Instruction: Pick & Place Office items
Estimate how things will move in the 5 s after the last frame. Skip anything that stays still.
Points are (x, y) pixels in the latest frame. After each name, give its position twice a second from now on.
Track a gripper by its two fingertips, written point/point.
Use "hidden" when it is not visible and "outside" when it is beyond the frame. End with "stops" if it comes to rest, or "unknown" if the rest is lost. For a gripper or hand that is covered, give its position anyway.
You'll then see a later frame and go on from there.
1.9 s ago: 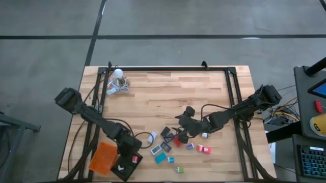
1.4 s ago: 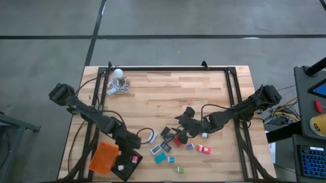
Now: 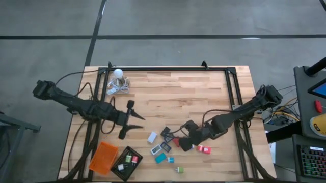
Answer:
robot's left gripper: (145, 120)/(143, 127) (139, 121)/(136, 127) stops
robot's right gripper: (179, 145)/(184, 142) (194, 141)/(202, 140) (195, 147)/(203, 147) (196, 147)/(204, 147) (197, 149)/(205, 149) (198, 150)/(205, 150) (197, 149)/(205, 148) (198, 148)/(206, 148) (196, 150)/(203, 150) (198, 150)/(201, 150) (200, 149)/(202, 148)

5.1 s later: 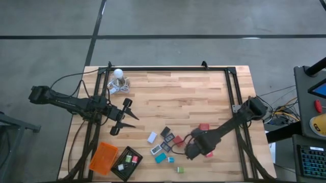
robot's right gripper: (201, 146)/(203, 145) (198, 142)/(199, 140) (196, 142)/(198, 140) (195, 143)/(198, 139) (193, 144)/(200, 138) (196, 145)/(200, 138) (204, 143)/(207, 136) (208, 143)/(211, 137) (207, 143)/(210, 137) (205, 139)/(208, 132) (206, 145)/(209, 138)

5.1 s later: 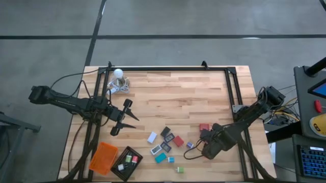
pink USB charger: hidden (205, 143) (205, 143) (205, 143) (205, 143) (191, 140) (178, 137) (169, 133) (167, 127) (164, 121) (162, 119)
robot's left gripper: (139, 121)/(136, 128) (139, 121)/(136, 128) (139, 121)/(136, 128) (139, 121)/(136, 128) (139, 121)/(136, 128) (140, 120)/(137, 126) (144, 109)/(145, 112) (149, 114)/(150, 117) (154, 115)/(155, 118) (160, 118)/(160, 122) (161, 118)/(161, 122)
robot's right gripper: (205, 145)/(208, 139) (204, 146)/(206, 140) (202, 146)/(206, 141) (203, 146)/(206, 141) (203, 145)/(205, 142) (197, 144)/(198, 140) (180, 138)/(182, 133) (167, 135)/(168, 130) (164, 130)/(165, 124) (162, 124)/(163, 118) (161, 122)/(162, 117)

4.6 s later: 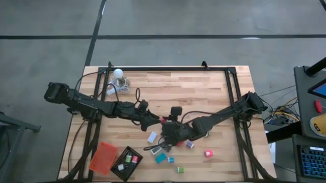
pink USB charger: (164, 120) (162, 119) (160, 117) (159, 116) (159, 117) (159, 117) (159, 117) (159, 118) (156, 125) (144, 135) (135, 131)
robot's left gripper: (160, 119)/(161, 122) (161, 118)/(161, 122) (161, 118)/(161, 121) (161, 118)/(161, 121) (161, 118)/(161, 121) (161, 118)/(161, 121) (161, 118)/(161, 121) (161, 118)/(161, 121) (156, 128)/(156, 131) (145, 138)/(145, 141) (134, 127)/(135, 130)
robot's right gripper: (162, 123)/(163, 118) (160, 122)/(161, 117) (158, 119)/(159, 114) (158, 119)/(159, 113) (157, 119)/(159, 112) (156, 121)/(159, 111) (157, 129)/(160, 117) (160, 133)/(164, 120) (171, 128)/(177, 117) stops

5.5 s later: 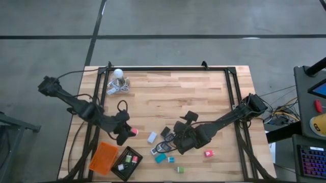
pink USB charger: (134, 131) (130, 137) hidden hidden hidden hidden hidden hidden hidden hidden hidden
robot's left gripper: (135, 131)/(136, 135) (129, 137)/(131, 140) (126, 147)/(128, 151) (128, 152)/(130, 156) (128, 149)/(131, 153) (127, 150)/(130, 155) (128, 152)/(130, 156) stops

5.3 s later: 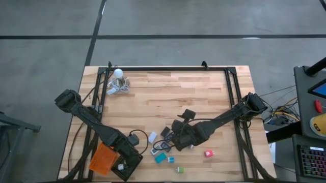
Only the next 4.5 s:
robot's left gripper: (129, 150)/(133, 157) (132, 146)/(136, 153) (140, 122)/(143, 130) (145, 116)/(147, 125) (145, 112)/(145, 121) (134, 113)/(131, 123) (134, 113)/(132, 123) (137, 114)/(134, 124) stops
robot's right gripper: (172, 126)/(178, 116) (172, 127)/(177, 116) (171, 127)/(177, 116) (167, 129)/(173, 118) (171, 147)/(174, 136) (188, 150)/(194, 140) (195, 156)/(201, 146) (204, 165)/(208, 153) (208, 161)/(209, 149) (207, 160)/(208, 149)

